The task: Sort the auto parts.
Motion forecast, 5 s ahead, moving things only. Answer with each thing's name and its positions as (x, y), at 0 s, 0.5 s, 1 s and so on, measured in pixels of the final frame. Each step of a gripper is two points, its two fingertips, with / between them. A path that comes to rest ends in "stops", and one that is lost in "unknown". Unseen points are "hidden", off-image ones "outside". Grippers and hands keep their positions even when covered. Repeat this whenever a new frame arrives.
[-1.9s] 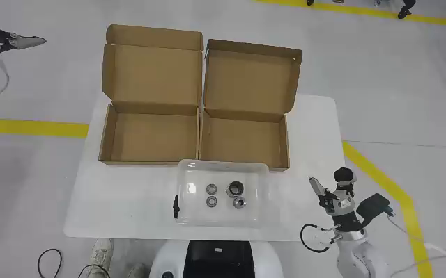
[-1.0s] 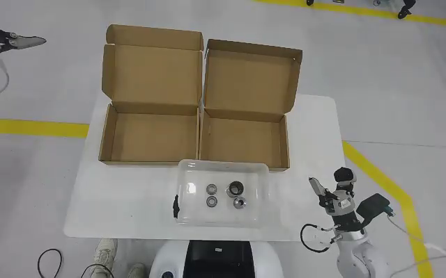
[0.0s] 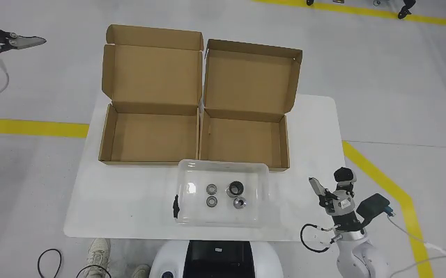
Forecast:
robot's right gripper: (309, 182)/(342, 167) (282, 183)/(316, 164) (280, 184)/(315, 164) (280, 184)/(315, 164) (266, 186)/(303, 159) (232, 200)/(260, 160) (232, 199)/(260, 160) (223, 204)/(248, 165) (221, 204)/(244, 172) (224, 199)/(242, 177) (227, 195)/(237, 184)

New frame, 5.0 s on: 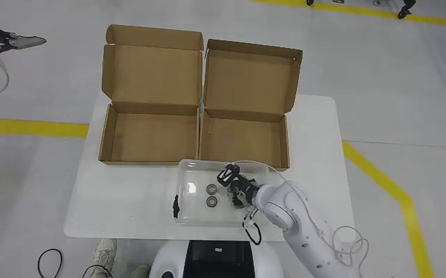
large dark metal sleeve: (235, 189) (227, 184) (226, 162) (220, 141) (222, 130) (229, 122) (229, 120) (229, 127) (226, 133) stops
robot's right gripper: (227, 195)/(237, 184) (221, 192)/(230, 179) (218, 172)/(229, 156) (212, 153)/(225, 130) (209, 143)/(221, 120) (218, 127)/(232, 114) (220, 118)/(233, 110) (218, 124)/(231, 117) (215, 131)/(227, 125) (215, 134)/(227, 128) (202, 146)/(233, 125)

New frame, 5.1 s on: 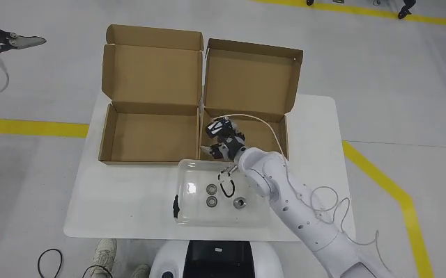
silver metal cylinder: (240, 203) (240, 203) (240, 203) (240, 203) (240, 203) (240, 203) (237, 194) (229, 172) (222, 151) (219, 134) (222, 133)
robot's right gripper: (200, 151)/(231, 127) (207, 182)/(234, 146) (214, 203)/(231, 171) (219, 213)/(235, 180) (227, 214)/(244, 185) (231, 215)/(245, 190) (234, 203)/(236, 199) (223, 182)/(225, 176) (214, 164)/(215, 156) (216, 144)/(218, 134) (218, 144)/(219, 134)

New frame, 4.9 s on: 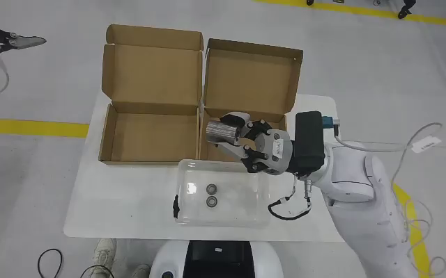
silver metal cylinder: (222, 133) (222, 133) (222, 133) (224, 137) (241, 134) (245, 138) (247, 140) (245, 141) (243, 142) (242, 142) hidden
robot's right gripper: (218, 144)/(219, 134) (218, 144)/(219, 134) (218, 144)/(219, 134) (219, 145)/(221, 137) (235, 139)/(238, 134) (243, 137)/(246, 134) (242, 143)/(245, 140) (240, 143)/(243, 140) (231, 148)/(249, 129) (223, 153)/(244, 121) (216, 176)/(233, 133)

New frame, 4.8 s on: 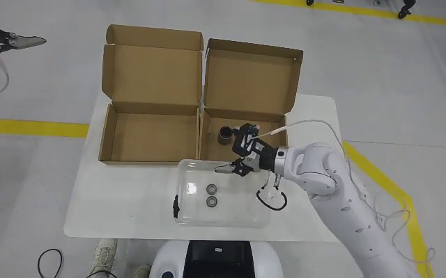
robot's right gripper: (217, 174)/(234, 132) (216, 176)/(233, 133) (211, 195)/(221, 148) (213, 205)/(216, 174) (210, 203)/(214, 175) (208, 209)/(214, 167) (205, 211)/(209, 172) (206, 201)/(210, 180) (207, 197)/(210, 178) (208, 198)/(212, 179) (206, 188)/(207, 185)

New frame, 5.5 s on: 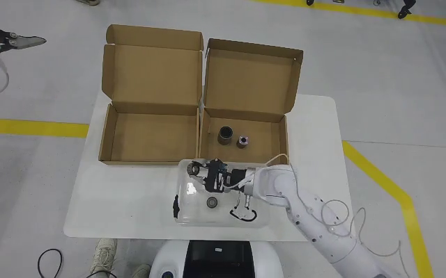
small roller bearing: (193, 169) (181, 138) (177, 120) (175, 115) (168, 127) (167, 133) (170, 136) (173, 139) (175, 142) stops
robot's right gripper: (190, 176)/(191, 172) (177, 147)/(178, 142) (172, 124)/(174, 119) (171, 124)/(173, 118) (165, 136)/(166, 131) (164, 139)/(165, 135) (167, 147)/(167, 144) (171, 148)/(172, 145) (171, 141)/(172, 138) (173, 143)/(175, 139) (164, 148)/(172, 132)

